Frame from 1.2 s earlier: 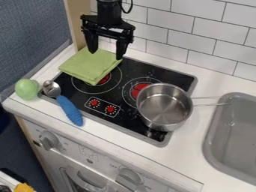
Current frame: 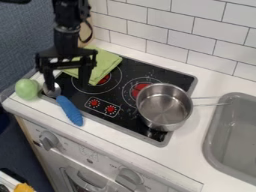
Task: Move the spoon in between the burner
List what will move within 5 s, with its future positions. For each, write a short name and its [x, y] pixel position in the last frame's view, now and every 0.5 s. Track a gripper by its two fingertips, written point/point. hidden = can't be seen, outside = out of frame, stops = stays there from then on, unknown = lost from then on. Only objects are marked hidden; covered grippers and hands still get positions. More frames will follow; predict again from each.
blue-handled spoon: [63, 103] [63, 103] [63, 103] [64, 103] [64, 102] [70, 97] [89, 72] [102, 60] [117, 59] [131, 66] [138, 73]
black robot gripper: [51, 89]/[83, 86] [49, 100]/[79, 90] [52, 106]/[79, 93] [56, 109]/[78, 97] [60, 110]/[75, 102] [65, 105]/[78, 98] [84, 77]/[95, 70] [101, 66]/[107, 58] [120, 64]/[121, 57] [135, 70]/[134, 63] [142, 78]/[141, 69]

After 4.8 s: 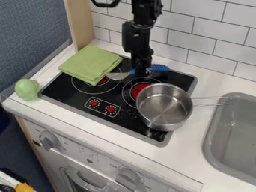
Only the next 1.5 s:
black robot gripper: [142, 76]/[141, 68] [140, 77]/[141, 68] [136, 64]/[143, 54] [132, 51]/[146, 40]

